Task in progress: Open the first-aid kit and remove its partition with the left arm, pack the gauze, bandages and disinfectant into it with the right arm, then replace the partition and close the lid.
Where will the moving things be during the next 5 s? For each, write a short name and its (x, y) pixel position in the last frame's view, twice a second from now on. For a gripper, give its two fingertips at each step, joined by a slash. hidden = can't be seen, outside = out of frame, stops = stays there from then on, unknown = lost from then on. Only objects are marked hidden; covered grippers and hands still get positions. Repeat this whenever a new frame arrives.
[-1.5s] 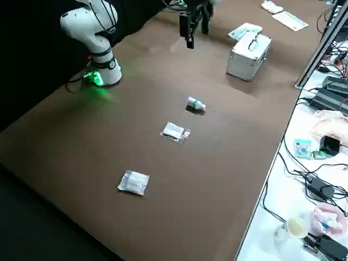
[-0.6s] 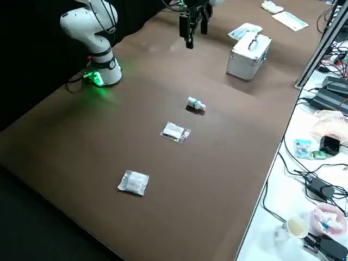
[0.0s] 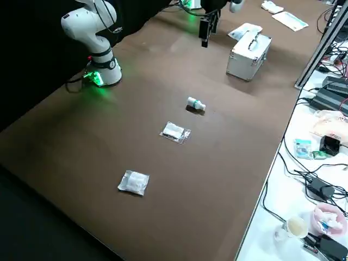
left gripper: (204, 47)/(214, 33) (217, 53)/(225, 40) (229, 60)/(237, 47) (239, 66)/(246, 53) (240, 69)/(246, 55) stops
right gripper: outside outside outside (261, 4)/(278, 9) (260, 8)/(278, 13) (260, 12)/(277, 17) (255, 18)/(272, 23) (250, 22)/(267, 28) (250, 26)/(264, 30) (253, 29)/(263, 33) (255, 31)/(262, 33)

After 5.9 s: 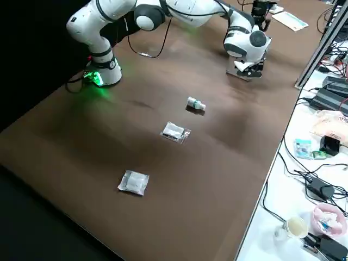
silver first-aid kit lid: (252, 46) (252, 44) (252, 42) (252, 40) (250, 36) (247, 34) (245, 32) (243, 32) (242, 31) (239, 30) (237, 30)
right gripper: (257, 34)/(260, 35) (256, 32)/(259, 33) (254, 30)/(257, 31) (252, 29)/(255, 30) (249, 26)/(252, 27) (244, 24)/(248, 25) (240, 23)/(243, 25) (237, 24)/(240, 25) (233, 24)/(236, 25) (230, 25)/(233, 26) (226, 28)/(231, 28)

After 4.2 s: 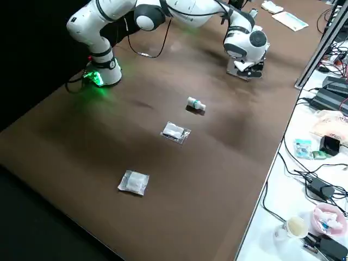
left gripper: (238, 70)/(247, 57) (238, 70)/(247, 57) (238, 70)/(247, 57) (239, 71)/(248, 57) (241, 71)/(249, 57) (242, 71)/(250, 57) (244, 67)/(251, 54) (235, 64)/(242, 51) (226, 61)/(233, 48) (221, 64)/(229, 50) (216, 66)/(226, 51)
right gripper: (232, 24)/(235, 25) (228, 26)/(232, 27) (225, 29)/(229, 29) outside outside outside outside outside outside outside (258, 36)/(263, 31)

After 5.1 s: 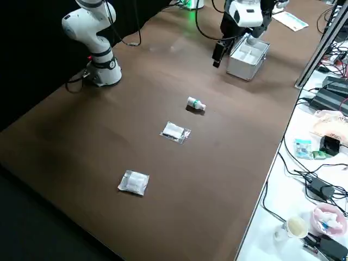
left gripper: (216, 67)/(225, 52) (213, 66)/(223, 50) (210, 64)/(221, 49) (208, 64)/(218, 49) (207, 76)/(217, 60) (206, 88)/(215, 72) (204, 99)/(212, 83) (198, 106)/(207, 93) (193, 111)/(202, 99) (190, 110)/(198, 99) (191, 109)/(197, 100)
right gripper: (258, 36)/(263, 31) (256, 40)/(261, 35) (254, 44)/(259, 39) (252, 47)/(258, 43) (251, 48)/(256, 44) (250, 49)/(255, 45) (249, 50)/(254, 46) (249, 50)/(252, 47) (248, 50)/(251, 47) (249, 48)/(250, 47) (250, 46)/(251, 45)

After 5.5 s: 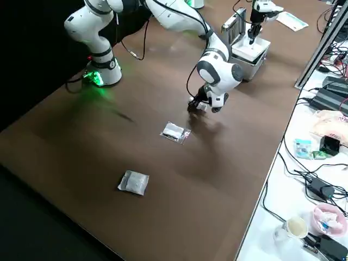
white partition tray: (251, 47) (263, 34) (275, 21) (286, 15) (297, 9) (293, 25) (290, 37) (288, 41) (287, 45) stops
small white disinfectant bottle: (197, 104) (215, 89) (232, 73) (238, 59) (244, 44) (243, 51) (243, 55) stops
left gripper: (191, 108)/(196, 101) (209, 92)/(213, 86) (226, 77)/(229, 70) (232, 61)/(235, 55) (238, 45)/(241, 40) (237, 52)/(242, 45) (237, 57)/(243, 48) (238, 59)/(244, 50) (239, 62)/(245, 51) (210, 94)/(217, 84) (182, 126)/(189, 116)
right gripper: (251, 44)/(252, 42) (262, 31)/(264, 29) (274, 17)/(276, 16) (285, 11)/(287, 10) (296, 5)/(297, 4) (292, 22)/(294, 20) (291, 31)/(293, 28) (291, 28)/(295, 25) (292, 26)/(297, 21) outside outside

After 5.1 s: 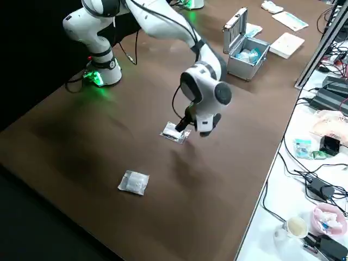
bandage roll in clear wrapper: (175, 132) (175, 132) (175, 132) (175, 132) (175, 132) (175, 132) (175, 132) (175, 132) (175, 133) (189, 114) (208, 89)
left gripper: (178, 130)/(185, 121) (173, 134)/(181, 125) (172, 136)/(179, 127) (172, 137)/(178, 128) (173, 137)/(178, 128) (174, 136)/(178, 129) (175, 135)/(178, 130) (175, 135)/(178, 130) (176, 135)/(178, 130) (189, 116)/(192, 112) (207, 91)/(210, 86)

